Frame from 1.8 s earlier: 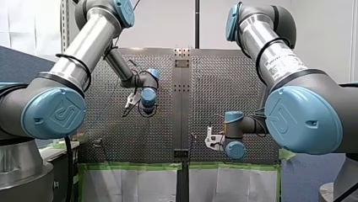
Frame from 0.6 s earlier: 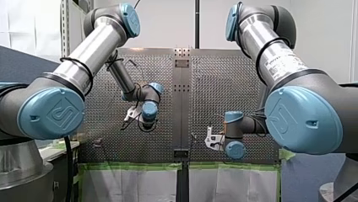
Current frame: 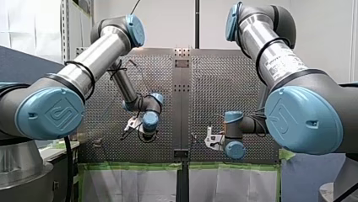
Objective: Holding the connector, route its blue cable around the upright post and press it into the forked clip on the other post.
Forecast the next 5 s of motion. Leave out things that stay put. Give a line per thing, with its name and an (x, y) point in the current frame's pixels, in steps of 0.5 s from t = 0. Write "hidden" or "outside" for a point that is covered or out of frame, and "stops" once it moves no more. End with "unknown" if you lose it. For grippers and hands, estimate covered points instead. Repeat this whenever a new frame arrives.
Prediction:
robot's left gripper: (149, 136) (154, 145) (164, 145) (170, 146) (170, 147) (176, 145) (178, 141) (179, 141) (178, 139) (178, 139) (180, 137)

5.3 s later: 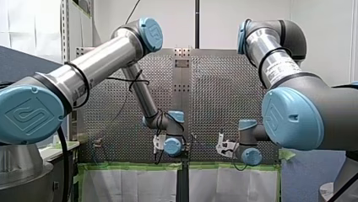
thin blue cable with connector: (211, 148) (213, 150) (213, 150) (214, 149) (214, 148) (214, 147) (214, 146) (214, 145) (215, 144) stops
robot's left gripper: (180, 140) (183, 144) (183, 142) (184, 142) (182, 142) (182, 140) (181, 141) (181, 141) (180, 136) (182, 133) (183, 129)
robot's right gripper: (229, 145) (234, 148) (236, 146) (236, 145) (237, 146) (238, 145) (239, 138) (239, 139) (240, 136) (241, 134) (241, 129)

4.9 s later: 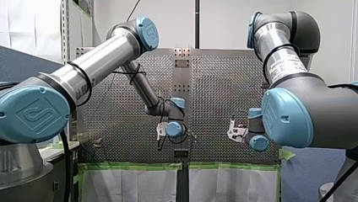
robot's left gripper: (183, 130) (182, 128) (181, 133) (181, 133) (182, 136) (184, 137) (185, 137) (185, 141) (187, 138) (183, 140) (185, 140)

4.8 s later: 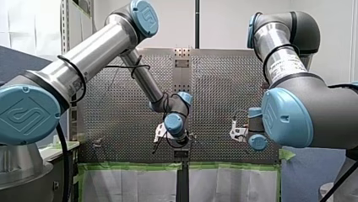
robot's left gripper: (184, 140) (184, 138) (183, 135) (184, 136) (184, 135) (184, 136) (180, 139) (181, 145) (181, 143) (181, 145) (183, 147)
robot's right gripper: (247, 130) (247, 130) (247, 130) (248, 133) (246, 137) (240, 137) (235, 136) (235, 125) (233, 127) stops

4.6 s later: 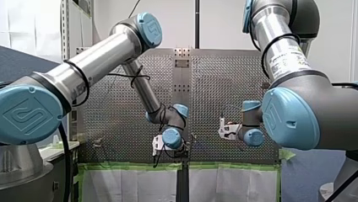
robot's left gripper: (181, 147) (184, 146) (184, 149) (185, 146) (182, 146) (181, 147) (183, 141) stops
robot's right gripper: (231, 127) (231, 127) (231, 127) (231, 127) (230, 127) (231, 127) (232, 127) (233, 127) (234, 130) (235, 133) (237, 132)

